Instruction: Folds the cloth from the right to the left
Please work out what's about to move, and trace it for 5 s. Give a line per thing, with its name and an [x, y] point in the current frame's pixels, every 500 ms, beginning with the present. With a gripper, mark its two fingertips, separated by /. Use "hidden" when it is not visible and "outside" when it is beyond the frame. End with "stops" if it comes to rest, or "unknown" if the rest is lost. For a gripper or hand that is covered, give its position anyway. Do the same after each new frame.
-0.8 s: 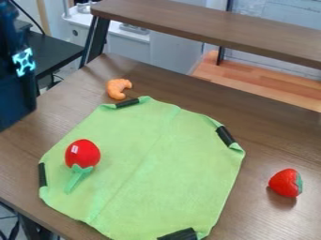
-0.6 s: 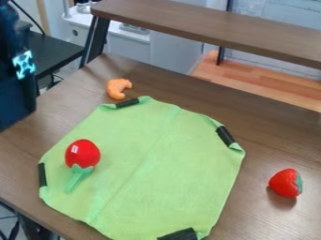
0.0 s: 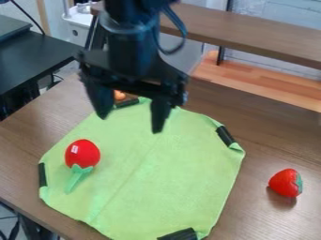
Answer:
green cloth with black taped corners: [143, 168] [143, 168] [143, 168] [143, 168] [143, 168] [143, 168] [143, 168] [146, 168] [147, 169] [142, 171] [135, 174]
black robot gripper: [103, 119]/[156, 133] [163, 120]/[208, 122] [204, 124]/[244, 117] [218, 133]/[255, 124] [223, 138]/[256, 130] [223, 140]/[253, 134] [220, 145]/[248, 142] [228, 145]/[238, 143] [231, 144]/[237, 142] [202, 138]/[210, 136] [171, 127]/[179, 126]

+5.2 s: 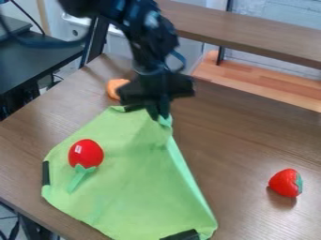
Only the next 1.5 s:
green cloth with black taped corners: [130, 175] [125, 173] [111, 167] [98, 161]
black robot gripper: [156, 121]/[165, 119] [119, 118]/[128, 116] [82, 113]/[92, 111] [53, 108]/[63, 107]

